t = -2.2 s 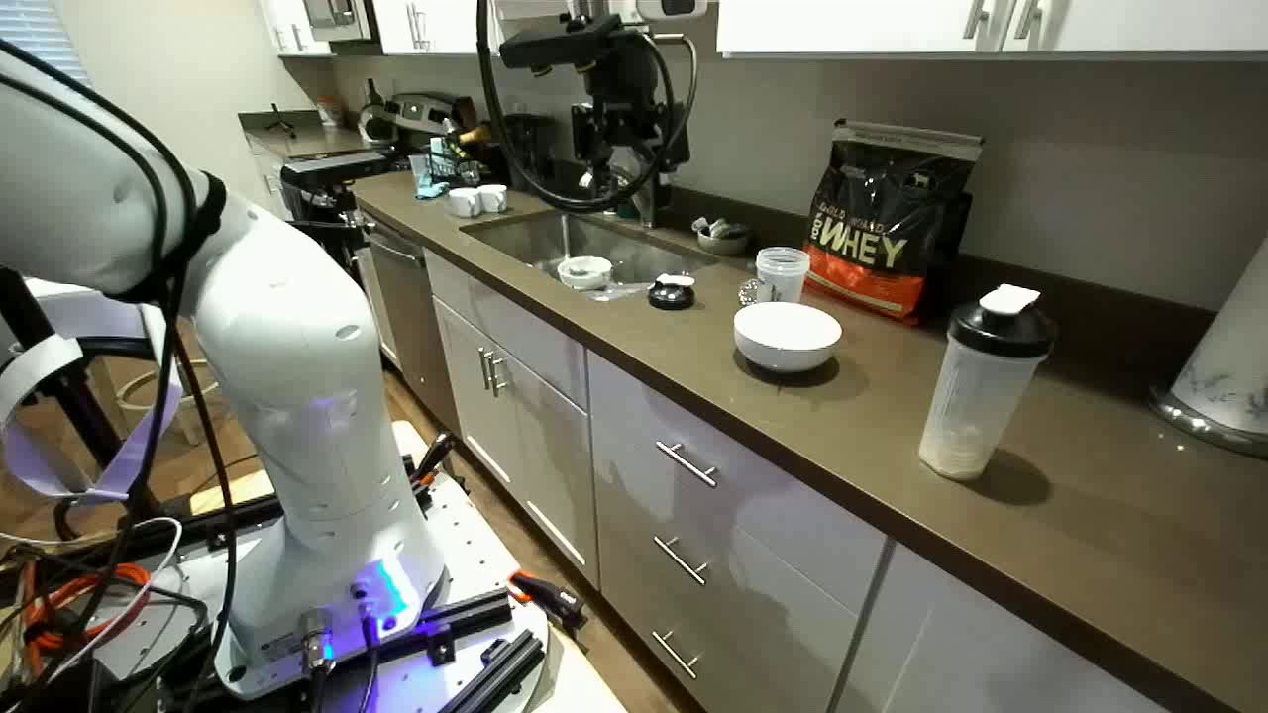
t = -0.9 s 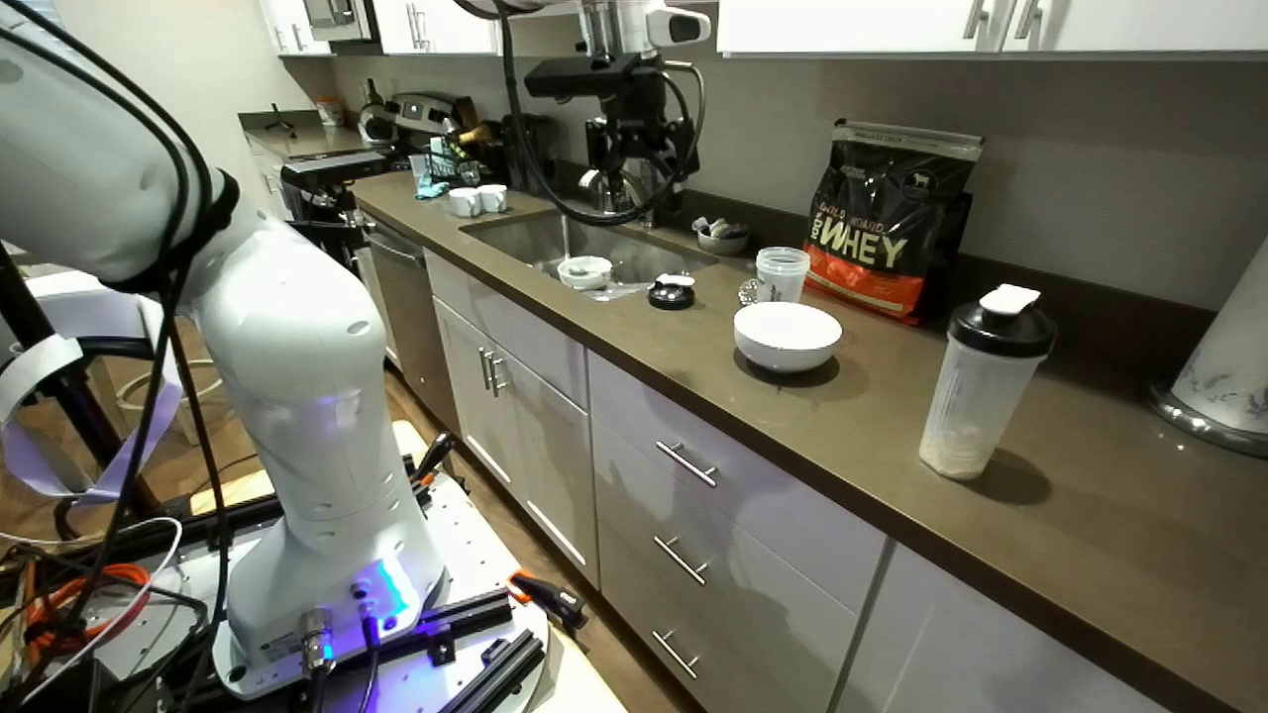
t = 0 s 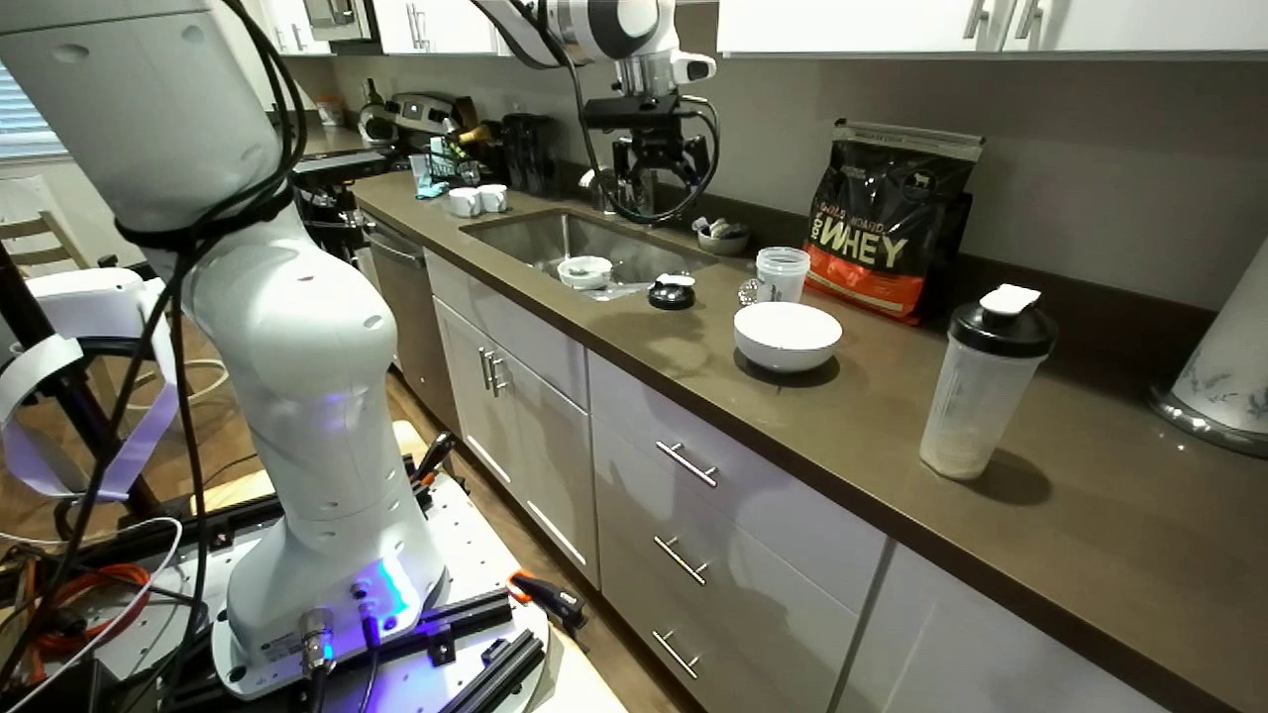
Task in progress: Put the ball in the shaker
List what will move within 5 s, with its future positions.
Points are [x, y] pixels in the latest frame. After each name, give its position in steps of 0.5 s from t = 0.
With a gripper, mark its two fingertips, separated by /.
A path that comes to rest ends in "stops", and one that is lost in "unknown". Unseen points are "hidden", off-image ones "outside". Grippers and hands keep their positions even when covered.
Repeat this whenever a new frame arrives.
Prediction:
gripper: [691, 208]/[643, 205] [717, 210]/[671, 207] [733, 224]/[690, 220] [735, 225]/[692, 221] [734, 229]/[692, 224] [737, 238]/[696, 234] [742, 251]/[701, 251] [744, 252]/[704, 256] [751, 256]/[715, 263] [761, 260]/[722, 267] [765, 264]/[731, 273]

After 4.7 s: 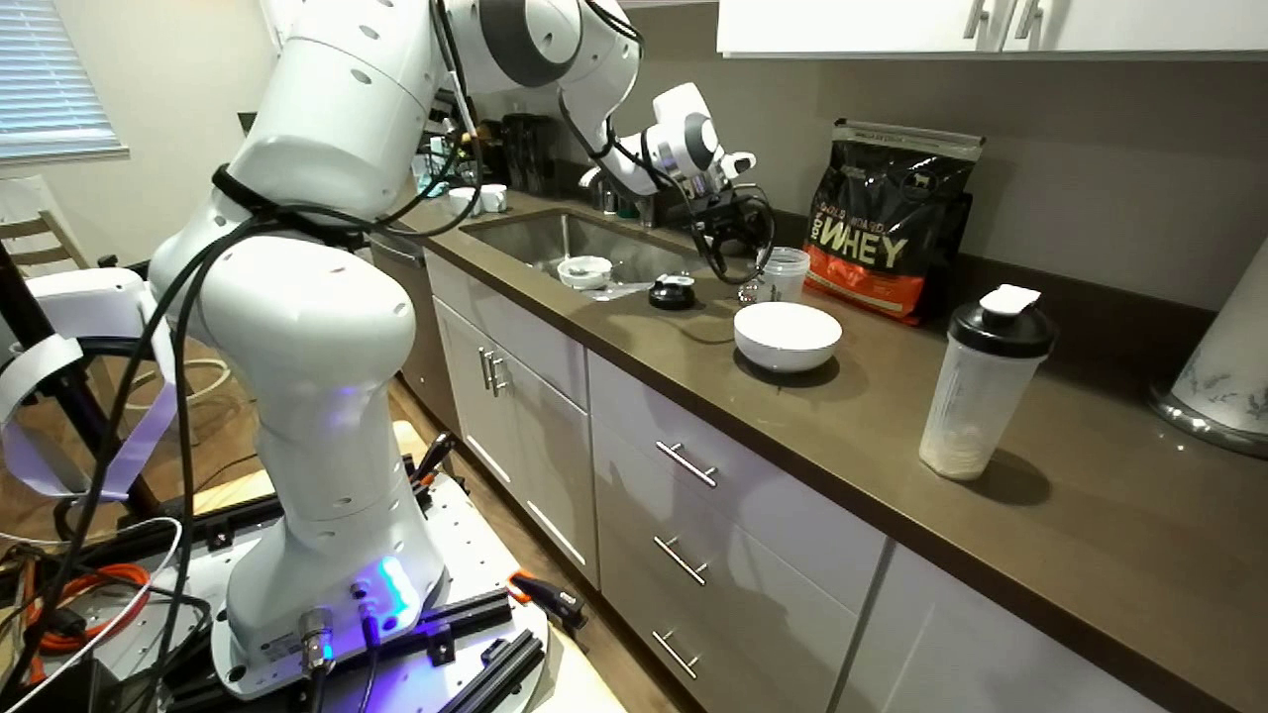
gripper: [761, 263]/[726, 270] [767, 265]/[731, 274] [764, 275]/[729, 284] [762, 282]/[730, 290] [760, 287]/[730, 294] [760, 287]/[732, 294] [759, 288]/[733, 294] [760, 286]/[729, 293] [756, 290]/[736, 295] [763, 285]/[728, 293] [766, 278]/[729, 287]

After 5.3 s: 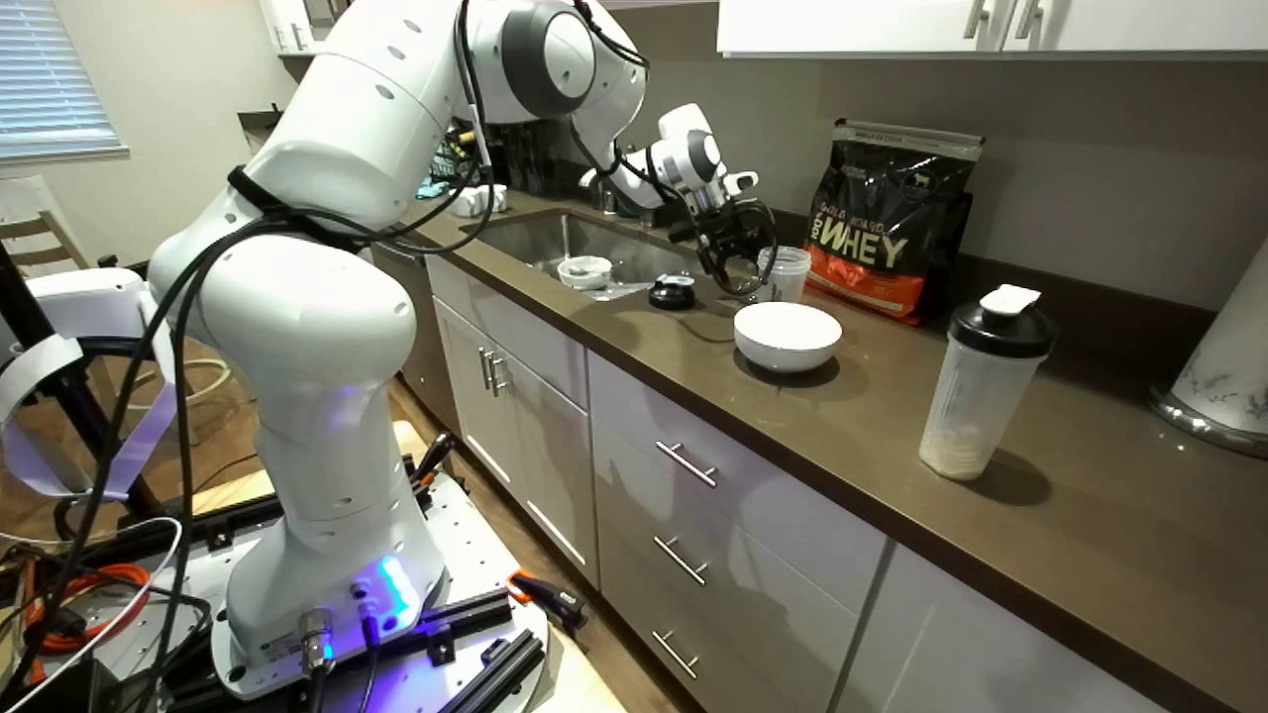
wire whisk ball: [755, 293] [755, 293] [755, 293] [754, 293] [754, 292] [753, 290] [753, 287] [752, 283] [751, 276] [749, 266] [744, 251]
gripper: [765, 279]/[731, 287] [763, 283]/[734, 290] [763, 284]/[733, 291] [760, 285]/[736, 290] [758, 283]/[741, 287] [759, 282]/[741, 287] [760, 280]/[742, 284] [760, 274]/[743, 278] [756, 271]/[739, 275] [750, 261]/[733, 265] [747, 247]/[729, 251]

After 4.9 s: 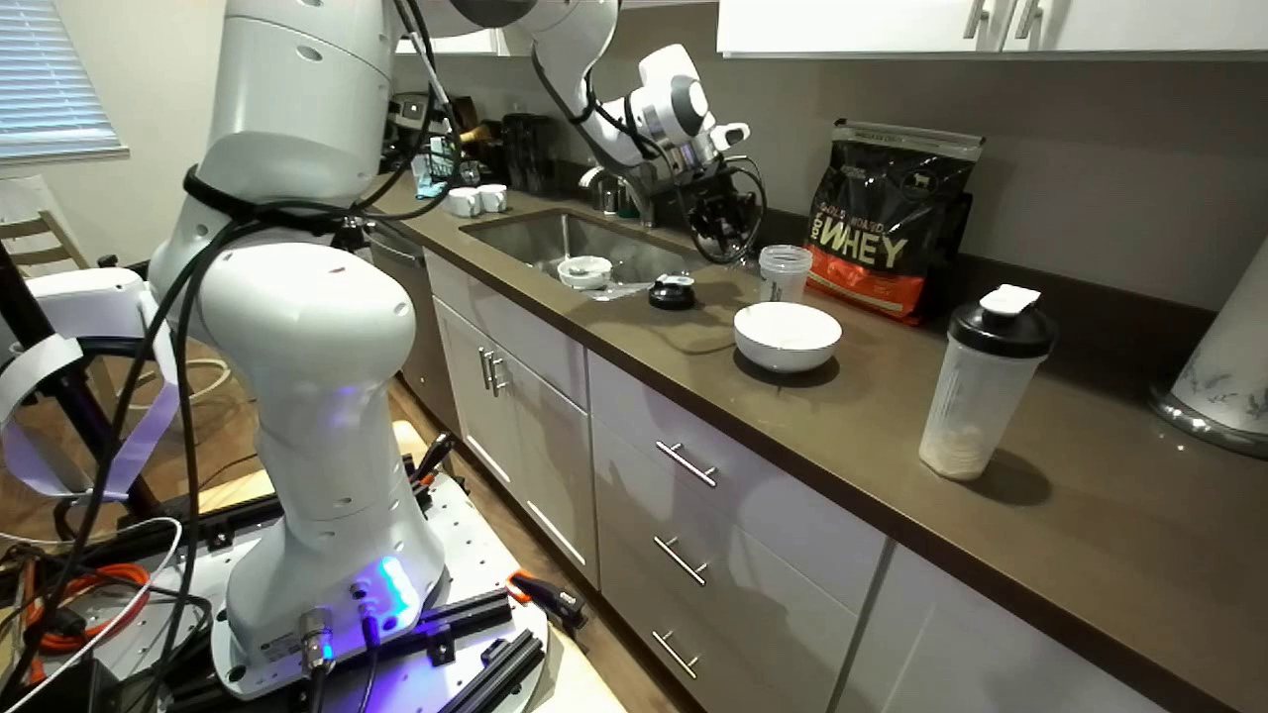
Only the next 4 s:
wire whisk ball: [745, 254] [739, 237] [743, 228] [758, 223] [769, 223] [779, 224] [782, 277] [781, 291] [781, 291]
gripper: [747, 249]/[730, 253] [748, 234]/[731, 238] [752, 225]/[734, 229] [766, 221]/[748, 224] [777, 223]/[759, 225] [794, 225]/[773, 229] [809, 221]/[769, 228] [798, 213]/[758, 219] [768, 206]/[727, 208]

